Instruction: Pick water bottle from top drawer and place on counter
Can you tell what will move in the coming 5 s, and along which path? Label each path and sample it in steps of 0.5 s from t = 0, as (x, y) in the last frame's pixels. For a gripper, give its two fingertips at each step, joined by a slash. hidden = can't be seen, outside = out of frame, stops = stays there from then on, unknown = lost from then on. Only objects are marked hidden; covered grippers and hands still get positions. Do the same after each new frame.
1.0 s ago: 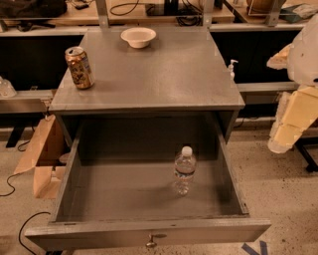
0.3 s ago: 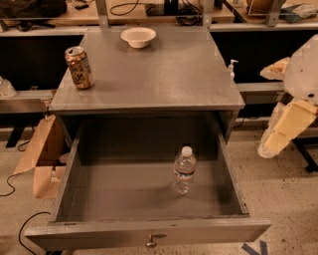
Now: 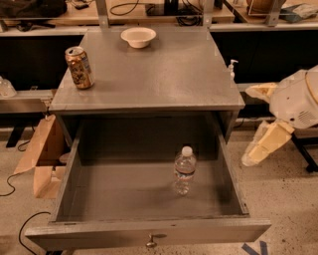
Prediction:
clear plastic water bottle: (184, 171) (184, 171) (184, 171) (184, 171) (184, 171) (183, 171) (179, 165) (172, 141) (162, 88) (156, 51) (162, 41)
white gripper with yellow fingers: (246, 162)/(247, 91) (224, 172)/(227, 108) (210, 181)/(214, 120) (204, 184)/(208, 125) (189, 190)/(192, 135) (175, 184)/(177, 147) (166, 172)/(167, 148) (157, 144)/(160, 126) (143, 89)/(150, 70) (135, 47)/(143, 33) (145, 33)/(152, 25)

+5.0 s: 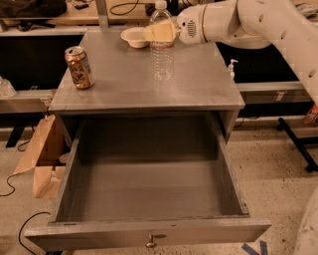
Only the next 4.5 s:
clear plastic water bottle: (162, 41) (175, 54) (177, 59) (177, 59) (177, 59) (177, 57) stops
white gripper with yellow fingers: (145, 33)/(152, 25) (159, 46)/(165, 37) (162, 50)/(168, 41) (162, 51)/(168, 42) (162, 51)/(168, 42) (161, 53)/(169, 40) (159, 56)/(172, 36) (167, 60)/(185, 33) (192, 65)/(213, 34) (228, 75)/(248, 38)

